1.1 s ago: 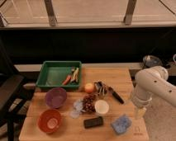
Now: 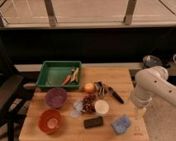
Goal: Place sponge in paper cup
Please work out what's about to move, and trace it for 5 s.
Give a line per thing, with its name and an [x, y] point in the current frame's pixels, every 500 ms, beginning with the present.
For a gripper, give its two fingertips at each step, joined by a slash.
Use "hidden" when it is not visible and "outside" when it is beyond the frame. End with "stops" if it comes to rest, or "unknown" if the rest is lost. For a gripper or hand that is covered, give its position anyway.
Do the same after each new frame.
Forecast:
blue sponge: [121, 125] [121, 125] [121, 125] [121, 125] [121, 125] [119, 123] [118, 116] [116, 108] [107, 106] [100, 104] [100, 105]
robot's right gripper: [137, 120]/[127, 104] [137, 120]/[127, 104] [137, 120]/[127, 104] [132, 121]/[120, 107] [131, 126]/[120, 111] [127, 122]/[124, 117] [128, 115]/[127, 114] [123, 104]/[122, 102] [108, 100]/[107, 99] [108, 103]/[102, 94] [112, 106]/[100, 91]

